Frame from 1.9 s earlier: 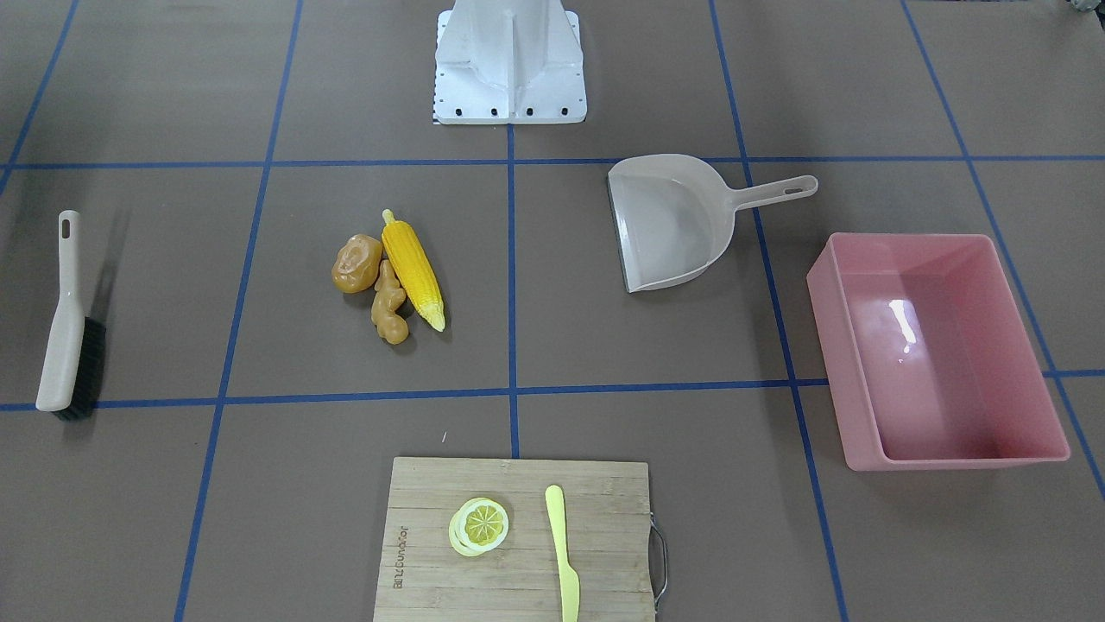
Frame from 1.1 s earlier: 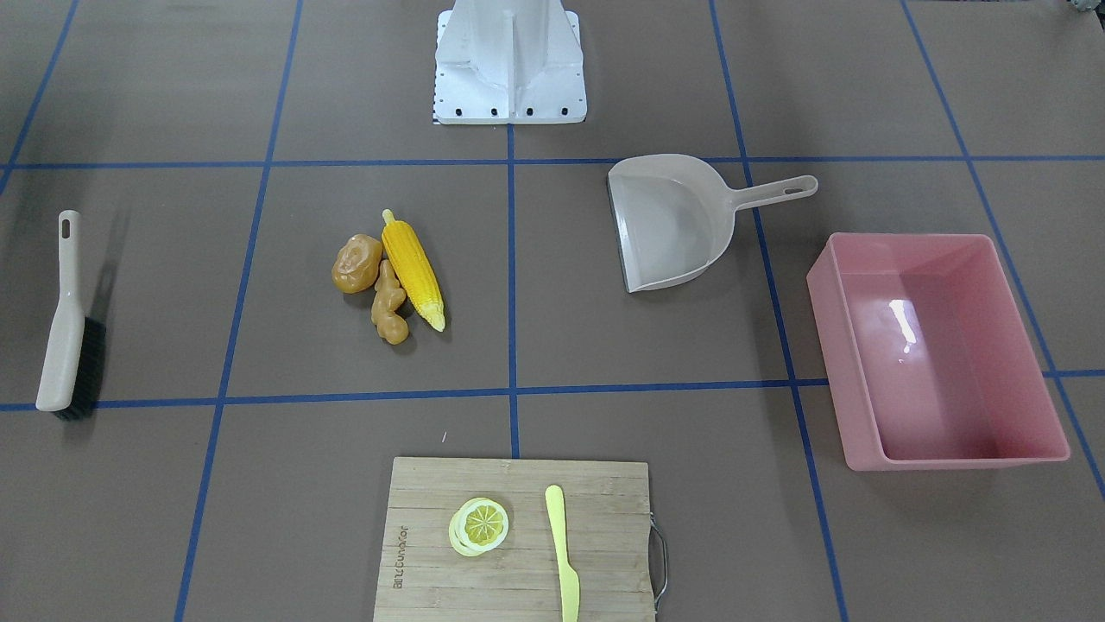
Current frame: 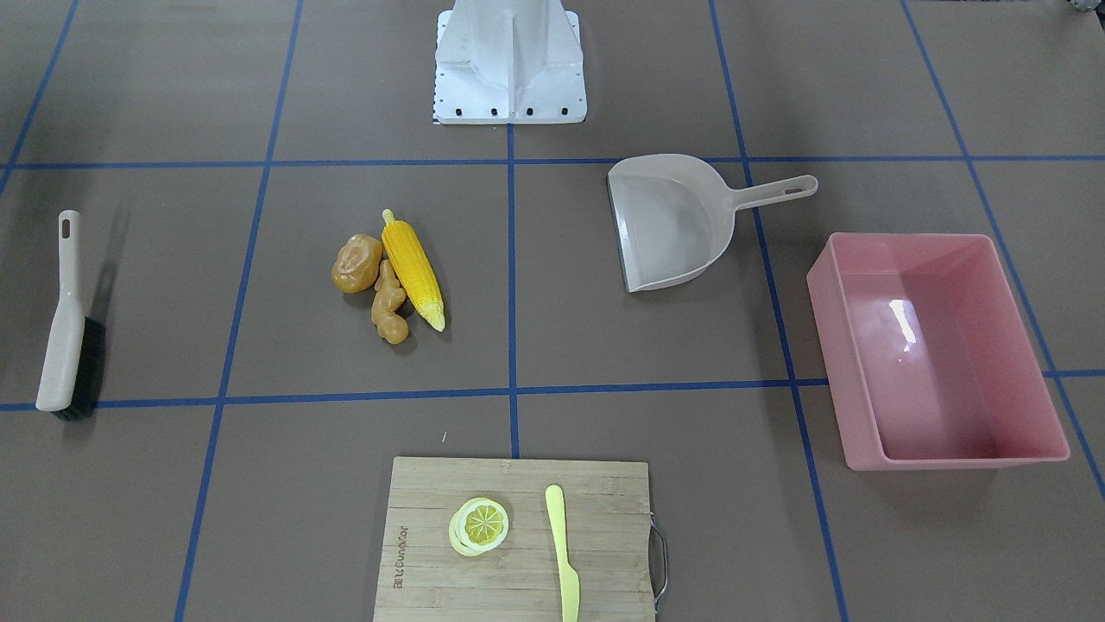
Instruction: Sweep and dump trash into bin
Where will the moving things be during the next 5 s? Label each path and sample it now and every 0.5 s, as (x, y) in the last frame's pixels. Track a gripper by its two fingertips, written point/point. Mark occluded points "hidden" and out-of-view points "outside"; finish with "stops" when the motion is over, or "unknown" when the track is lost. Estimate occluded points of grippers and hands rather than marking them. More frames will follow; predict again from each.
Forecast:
robot's left gripper: outside outside outside outside/(1089, 208) (1063, 238)/(981, 206) (922, 251)/(856, 209) (824, 232)/(775, 185) (782, 203)/(751, 158) (773, 196)/(749, 152) (765, 210)/(744, 166) (760, 211)/(740, 167)
robot's right gripper: outside outside outside (37, 197)/outside (59, 223)/outside (79, 241)/(13, 239) (94, 239)/(33, 238) (101, 239)/(58, 239) (92, 239)/(72, 239) (99, 245)/(79, 246) (105, 251)/(84, 252)

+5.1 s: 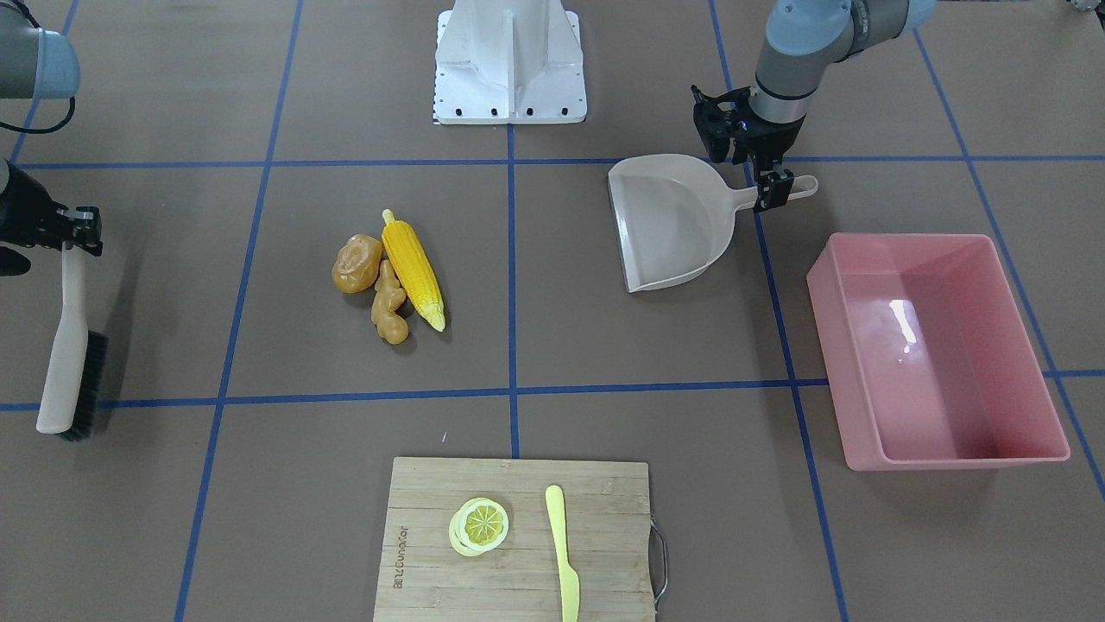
white brush with black bristles: (71, 346) (64, 344) (57, 343) (55, 338) (69, 325) (83, 303) (93, 296) (223, 312) (248, 303) (258, 291) (269, 278)
light grey dustpan: (680, 216) (680, 216) (680, 216) (680, 216) (680, 216) (676, 212) (672, 199) (638, 203) (601, 236) (564, 273) (532, 284)
robot's left gripper: (760, 212)/(741, 168) (763, 218)/(744, 175) (763, 223)/(744, 180) (767, 221)/(749, 178) (761, 220)/(744, 180) (749, 204)/(743, 189) (749, 187)/(743, 171) (720, 195)/(714, 178) (687, 248)/(681, 230) (644, 284)/(639, 266) (608, 273)/(605, 254)
robot's right gripper: (104, 251)/(83, 252) (97, 251)/(77, 252) (96, 246)/(75, 246) (98, 235)/(77, 236) (101, 216)/(80, 219) (115, 186)/(96, 191) (138, 194)/(122, 199) (237, 212)/(223, 219) (292, 199)/(279, 205) (280, 190)/(268, 197) (284, 180)/(273, 185)

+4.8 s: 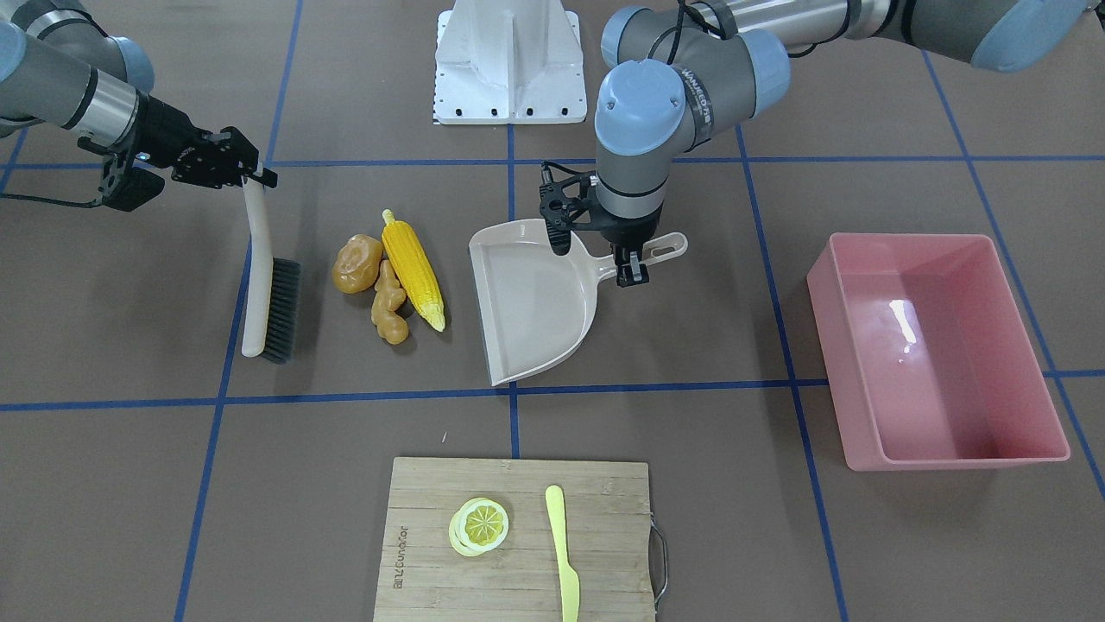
white brush with black bristles: (264, 283) (275, 271) (300, 259) (326, 247) (375, 241) (432, 237) (447, 230) (423, 237) (362, 266) (302, 295) (321, 302)
light grey dustpan: (542, 294) (519, 270) (513, 264) (509, 260) (508, 259) (509, 259) (509, 259) (510, 261) (513, 264) (515, 267) (516, 273)
yellow corn cob: (413, 270) (413, 270) (419, 267) (426, 265) (455, 257) (493, 246) (502, 244) (502, 245) (501, 247) stops
brown potato: (357, 264) (357, 264) (365, 261) (374, 258) (417, 265) (474, 274) (495, 282) (504, 288) (506, 292) (509, 296) (512, 302)
tan ginger root: (389, 304) (389, 304) (393, 305) (397, 306) (412, 317) (430, 332) (431, 331) (430, 329) (432, 332) stops
robot's left gripper: (625, 283)/(620, 264) (595, 262)/(592, 244) (586, 257)/(583, 239) (584, 257)/(582, 239) (585, 258)/(583, 240) (586, 258)/(583, 240) (587, 258)/(584, 240) (588, 260)/(585, 242) (590, 262)/(588, 245) stops
robot's right gripper: (282, 184)/(271, 190) (295, 172)/(284, 176) (325, 158)/(314, 162) (347, 150)/(335, 154) (389, 150)/(377, 154) (454, 148)/(441, 152) (489, 139)/(475, 143) (445, 129)/(430, 133) (336, 156)/(320, 162) (268, 196)/(253, 204) (317, 211)/(302, 219)

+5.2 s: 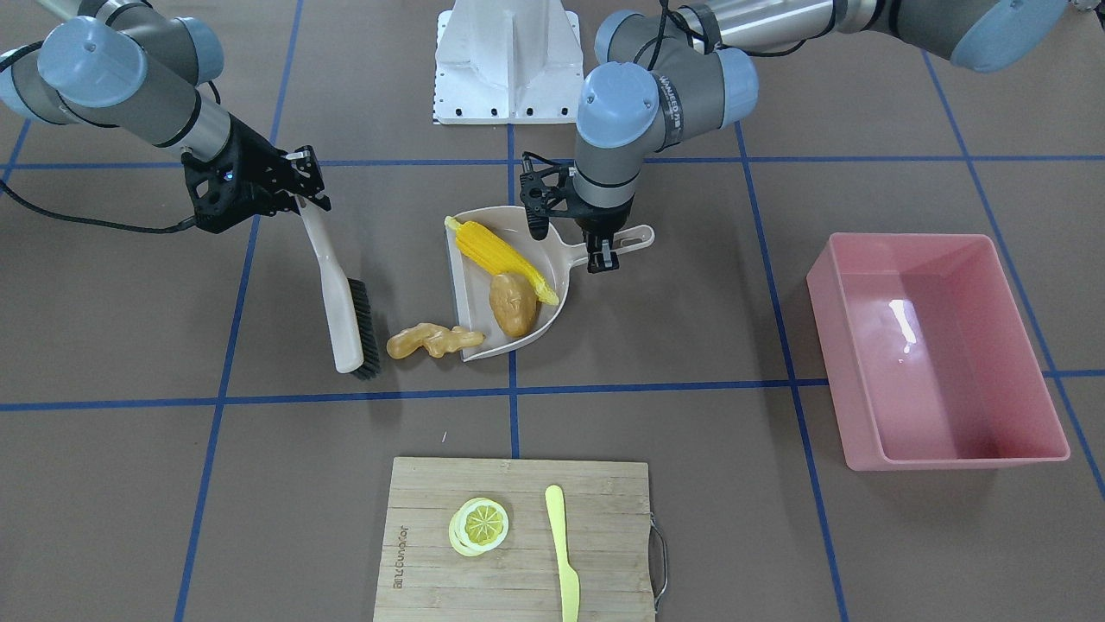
white brush with black bristles: (342, 301) (391, 290) (418, 283) (443, 271) (469, 259) (472, 255) (435, 273) (384, 300) (403, 299) (421, 298) (436, 298)
brown potato: (513, 304) (514, 307) (516, 308) (521, 308) (526, 308) (527, 308) (527, 308) (527, 309) (531, 309) stops
tan ginger root: (433, 340) (435, 347) (449, 346) (461, 341) (472, 336) (476, 333) (474, 333) (475, 332) (484, 330) (493, 329) (500, 329)
robot's right gripper: (335, 208)/(319, 216) (379, 197)/(364, 205) (410, 193)/(395, 200) (435, 178)/(420, 184) (473, 163)/(457, 169) (471, 160)/(455, 165) (415, 175)/(398, 181) (375, 207)/(357, 214) (380, 218)/(363, 225) (412, 210)/(395, 216) (432, 202)/(415, 208)

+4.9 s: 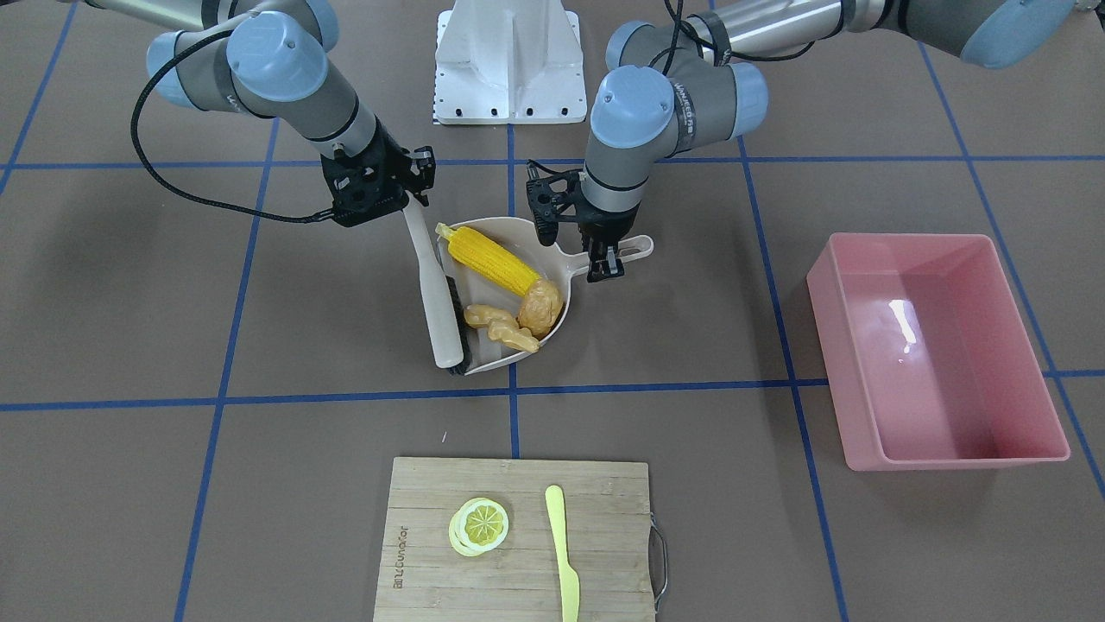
white brush with black bristles: (437, 297) (429, 302) (347, 342) (225, 349) (95, 346) (54, 331) (79, 322) (104, 312) (115, 311) (124, 311) (124, 311)
light grey dustpan: (513, 289) (508, 290) (496, 292) (519, 315) (551, 344) (606, 366) (765, 362) (925, 358) (991, 325) (1045, 288) (1063, 285)
yellow corn cob: (494, 263) (487, 263) (475, 263) (494, 282) (520, 307) (569, 324) (721, 317) (874, 310) (947, 280) (1010, 248) (1026, 249)
brown potato: (539, 308) (536, 311) (527, 311) (561, 332) (605, 358) (666, 378) (828, 370) (990, 362) (1049, 332) (1095, 298) (1102, 297)
tan ginger root: (501, 328) (496, 330) (483, 329) (508, 349) (542, 376) (604, 399) (768, 393) (933, 388) (998, 353) (1052, 316) (1064, 310)
robot's left gripper: (594, 281)/(589, 264) (590, 282)/(585, 265) (580, 284)/(574, 267) (570, 291)/(562, 274) (640, 324)/(627, 306) (715, 345)/(697, 325) (854, 344)/(832, 324) (1006, 313)/(981, 292) (1082, 276)/(1060, 255) outside outside
robot's right gripper: (430, 203)/(414, 209) (426, 207)/(409, 212) (366, 235)/(348, 239) (231, 265)/(212, 267) (126, 249)/(106, 251) (80, 232)/(60, 233) (92, 228)/(73, 229) (136, 214)/(117, 215) (150, 212)/(131, 213) (154, 213)/(136, 214) (161, 216)/(130, 217)

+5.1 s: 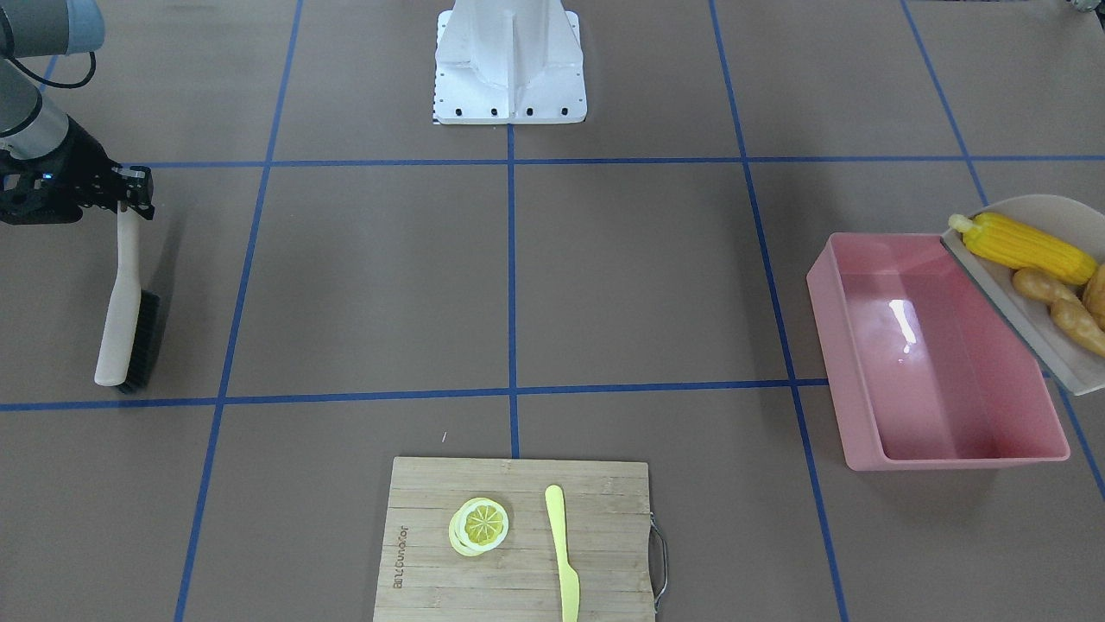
white brush with black bristles: (124, 311) (133, 305) (141, 298) stops
light grey dustpan: (1065, 285) (1070, 290) (1074, 295) (1070, 291) (1073, 281) (1094, 273) (1099, 283) (1100, 298) (1034, 317) (927, 338) (737, 283)
yellow corn cob: (1027, 249) (1027, 259) (1026, 268) (976, 311) (925, 349) (925, 346) (925, 346) (925, 346) hidden hidden (925, 346)
brown potato: (1103, 297) (1080, 311) (1057, 324) (979, 382) (906, 434) (901, 431) (900, 430) (900, 430) hidden hidden (900, 430)
tan ginger root: (1065, 309) (1016, 325) (966, 342) (898, 329) (851, 308) (850, 309) (850, 309) (850, 309) hidden hidden (850, 309)
robot's left gripper: outside outside outside outside outside outside outside outside outside (1032, 286)/(1007, 264) (832, 275)/(823, 253)
robot's right gripper: (163, 215)/(127, 216) (171, 213)/(112, 215) (141, 222)/(77, 226) (2, 253)/outside outside outside outside outside outside outside outside

